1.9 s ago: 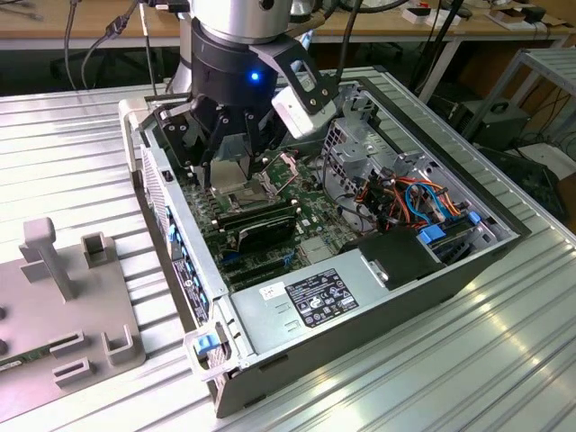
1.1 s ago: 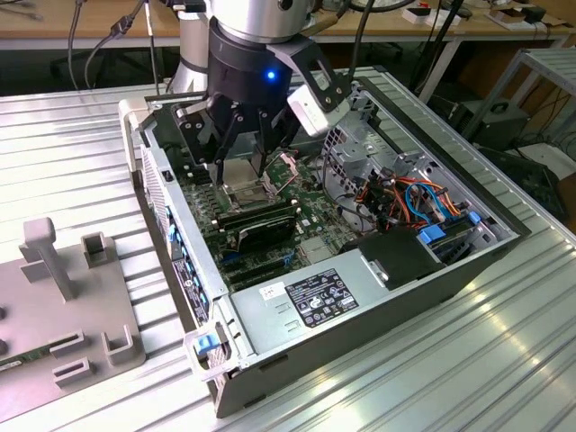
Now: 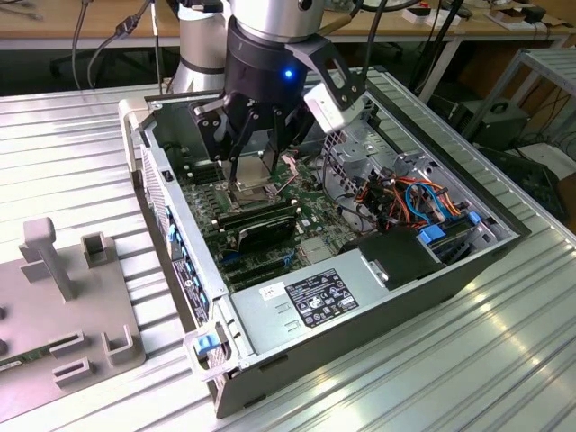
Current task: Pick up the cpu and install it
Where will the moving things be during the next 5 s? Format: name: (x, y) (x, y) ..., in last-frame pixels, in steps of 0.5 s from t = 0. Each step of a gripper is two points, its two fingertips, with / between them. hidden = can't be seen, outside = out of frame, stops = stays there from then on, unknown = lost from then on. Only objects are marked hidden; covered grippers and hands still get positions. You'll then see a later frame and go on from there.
square silver CPU: (252, 171) (258, 170) (264, 169) (271, 168) (277, 166) (283, 165) (287, 164) (291, 163) (295, 162) (298, 161) (300, 161)
gripper: (266, 170)/(233, 178) (272, 169)/(239, 177) (278, 167)/(245, 175) (284, 166)/(252, 174) (289, 165)/(258, 172) (295, 164)/(264, 171) (301, 162)/(270, 170) (306, 161)/(275, 168) (309, 161)/(279, 168) stops

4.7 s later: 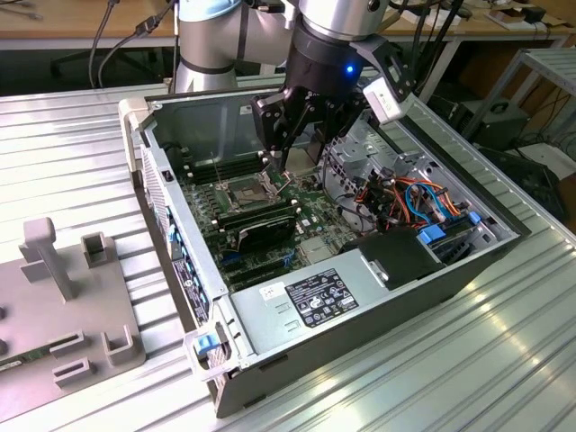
square silver CPU: (299, 161) (300, 161) (302, 161) (303, 159) (299, 156) (294, 150) (291, 147) stops
gripper: (310, 160)/(280, 167) (311, 160)/(281, 167) (314, 160)/(284, 166) (314, 158)/(284, 165) (310, 154)/(280, 160) (305, 149)/(276, 155) (301, 145)/(273, 151) stops

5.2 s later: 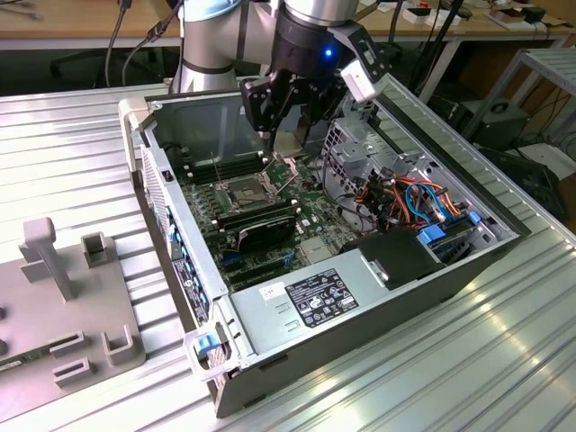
square silver CPU: (286, 144) (282, 143) (277, 143) (272, 143) (271, 144) (270, 145) (269, 146) (269, 146) (267, 148) (265, 151) (264, 153)
gripper: (299, 143)/(270, 149) (293, 140)/(265, 146) (288, 140)/(260, 146) (282, 141)/(255, 146) (279, 142)/(253, 148) (279, 142)/(253, 148) stops

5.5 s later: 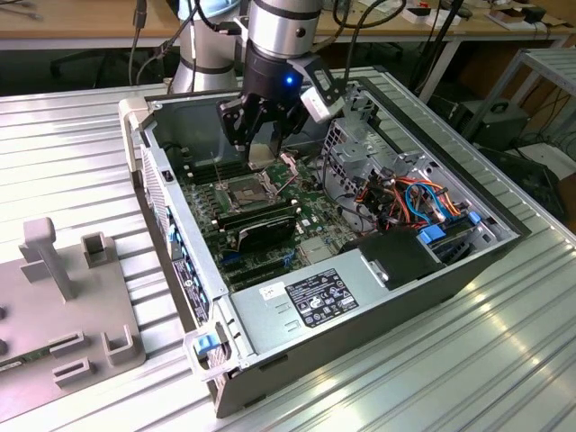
square silver CPU: (262, 156) (260, 159) (259, 162) (257, 165) (257, 165) (257, 165) (257, 166) (256, 168) stops
gripper: (272, 154)/(246, 159) (270, 159)/(244, 165) (269, 161)/(244, 167) (269, 164)/(243, 169) (268, 164)/(243, 170) (268, 164)/(242, 170) (268, 164)/(242, 169) (268, 164)/(242, 170) (268, 164)/(242, 170) (268, 164)/(242, 170) (265, 170)/(241, 176)

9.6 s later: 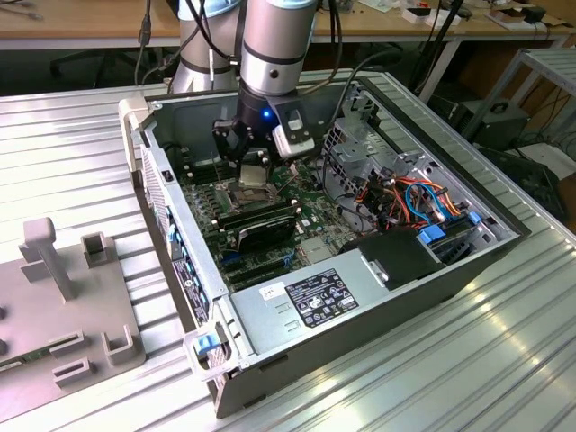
gripper: (267, 178)/(240, 175) (267, 180)/(241, 175) (267, 181)/(241, 175) (267, 182)/(241, 174) (266, 184)/(242, 174) (265, 186)/(243, 174) (264, 188)/(244, 174) (263, 189)/(245, 174) stops

